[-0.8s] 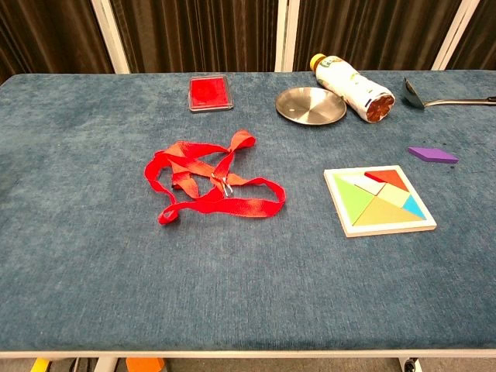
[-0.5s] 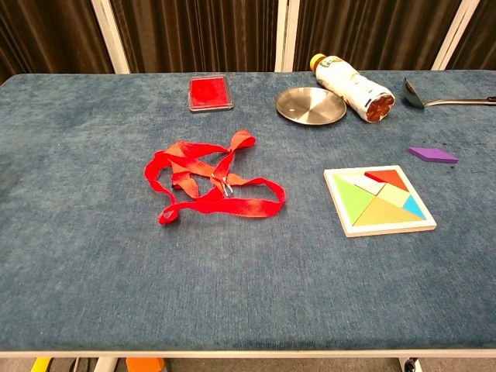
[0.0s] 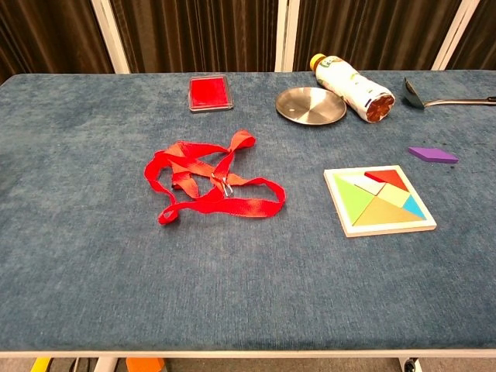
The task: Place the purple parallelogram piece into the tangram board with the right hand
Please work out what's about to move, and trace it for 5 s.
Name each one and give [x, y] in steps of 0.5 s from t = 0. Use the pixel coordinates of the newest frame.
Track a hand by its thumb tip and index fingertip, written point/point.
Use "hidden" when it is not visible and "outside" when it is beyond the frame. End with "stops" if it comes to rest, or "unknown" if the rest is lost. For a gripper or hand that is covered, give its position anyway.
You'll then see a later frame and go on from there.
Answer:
purple parallelogram piece: [433, 154] [433, 154] [433, 154] [433, 155] [433, 154] [428, 146] [405, 149] [367, 164] [361, 171] [357, 173] [357, 173]
right robot hand: outside [474, 164]/[439, 109] [445, 167]/[415, 124] [440, 165]/[421, 137] [436, 162]/[425, 146] [432, 155]/[420, 139] [412, 158]/[399, 141] [373, 174]/[362, 156] [367, 181]/[358, 163] [363, 183]/[354, 165] [361, 184]/[353, 166]

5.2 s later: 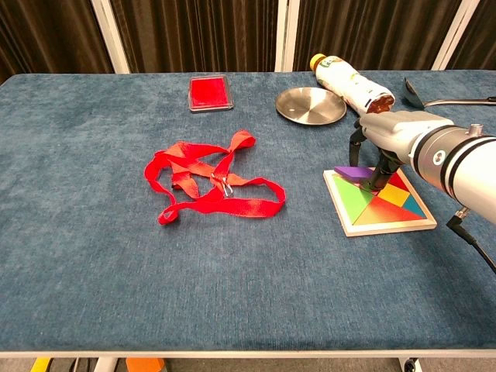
right robot hand: [361, 184]/[353, 166] [361, 183]/[353, 167] [358, 183]/[337, 130] [366, 183]/[343, 131] [371, 184]/[347, 133] [372, 180]/[348, 130] [379, 169]/[353, 131] [379, 157]/[350, 145] [377, 155]/[350, 158] [377, 154]/[350, 165] [381, 154]/[356, 167]

